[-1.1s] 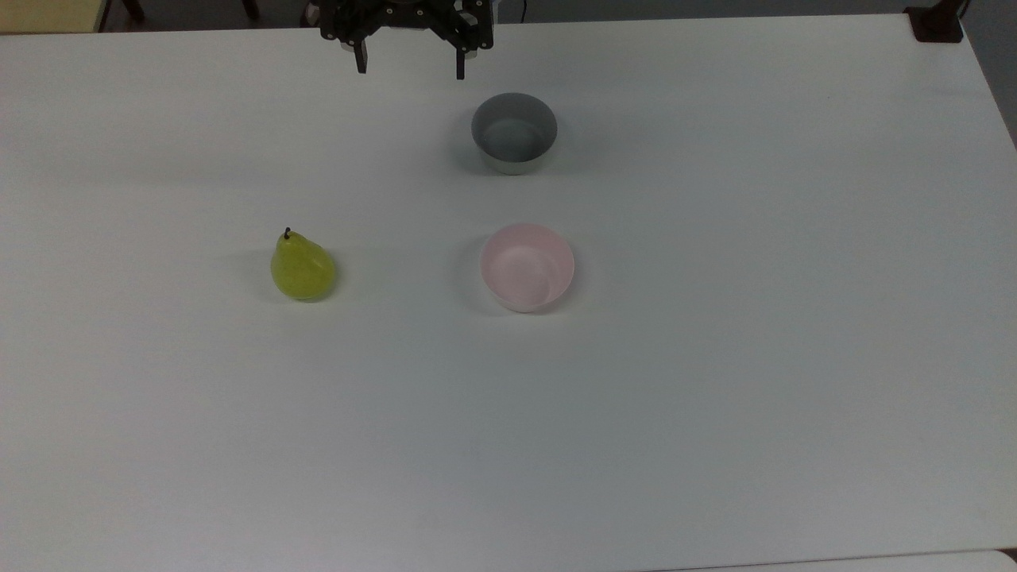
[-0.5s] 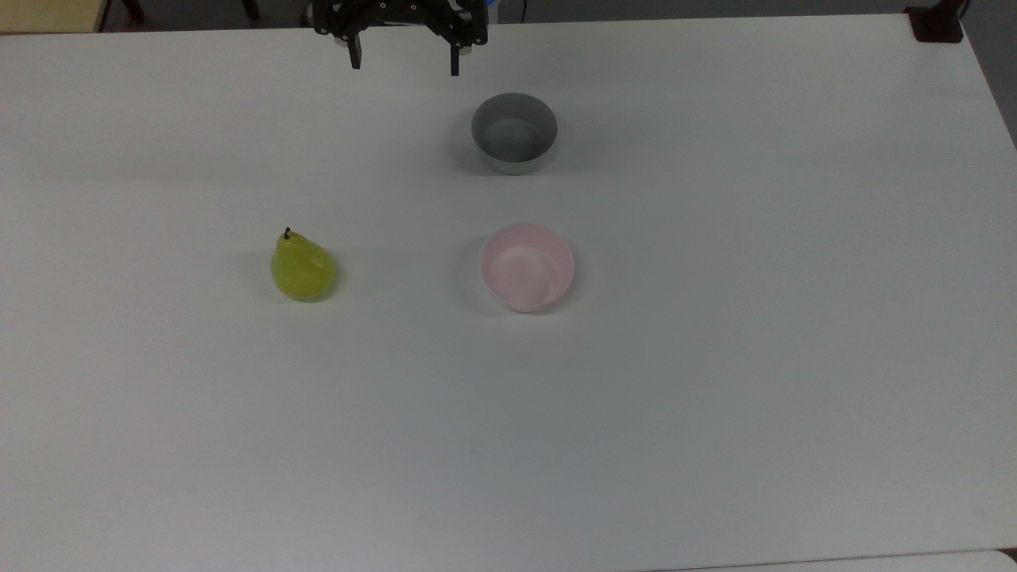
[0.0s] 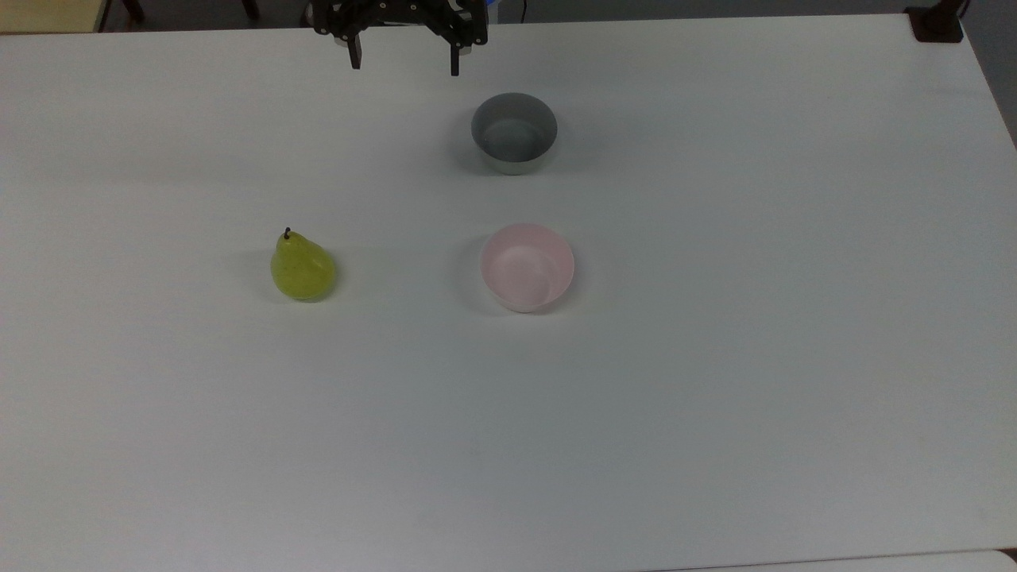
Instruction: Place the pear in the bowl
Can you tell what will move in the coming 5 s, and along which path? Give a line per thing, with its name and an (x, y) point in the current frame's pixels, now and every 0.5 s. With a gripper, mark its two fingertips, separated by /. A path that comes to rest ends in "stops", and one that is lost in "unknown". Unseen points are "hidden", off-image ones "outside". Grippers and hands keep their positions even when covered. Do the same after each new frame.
gripper: (364, 64)/(452, 73) (360, 65)/(448, 73) (329, 68)/(418, 73) (250, 118)/(337, 120) (252, 213)/(330, 214) (265, 248)/(337, 247) (264, 260)/(335, 259) (271, 263)/(329, 262) (275, 264)/(323, 263) (273, 256)/(309, 256) (271, 249)/(305, 249)

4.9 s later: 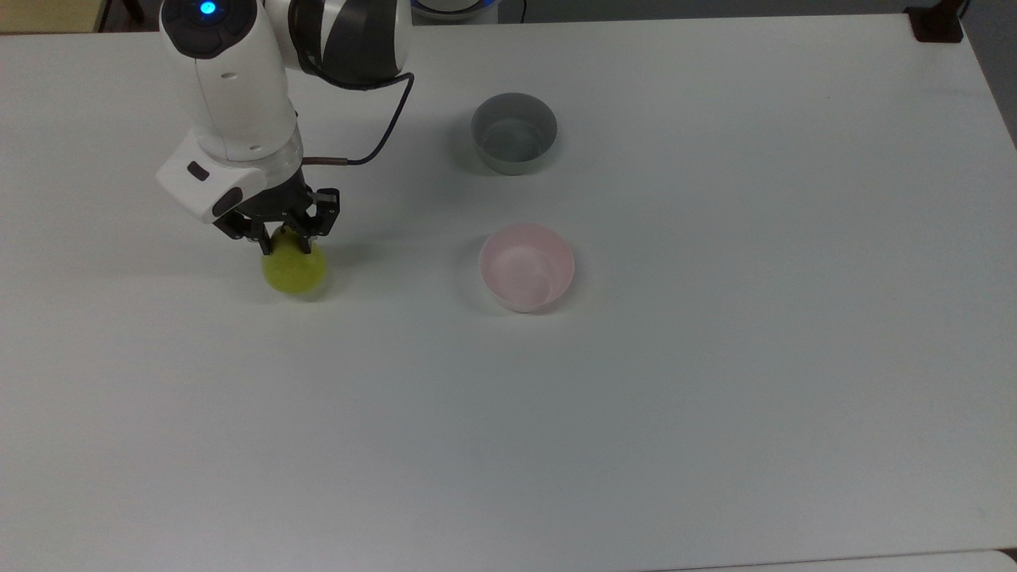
green pear: (294, 261) (308, 239) (380, 232) (475, 223) (525, 220) (528, 235) (531, 259) (531, 267) stops
gripper: (271, 250)/(305, 250) (271, 221)/(307, 221) (355, 216)/(392, 215) (464, 212)/(501, 210) (514, 211)/(550, 209) (517, 238)/(551, 236) (520, 259)/(553, 257) (516, 265)/(557, 263) (500, 253)/(574, 249) (436, 138)/(522, 141) (364, 63)/(453, 73)

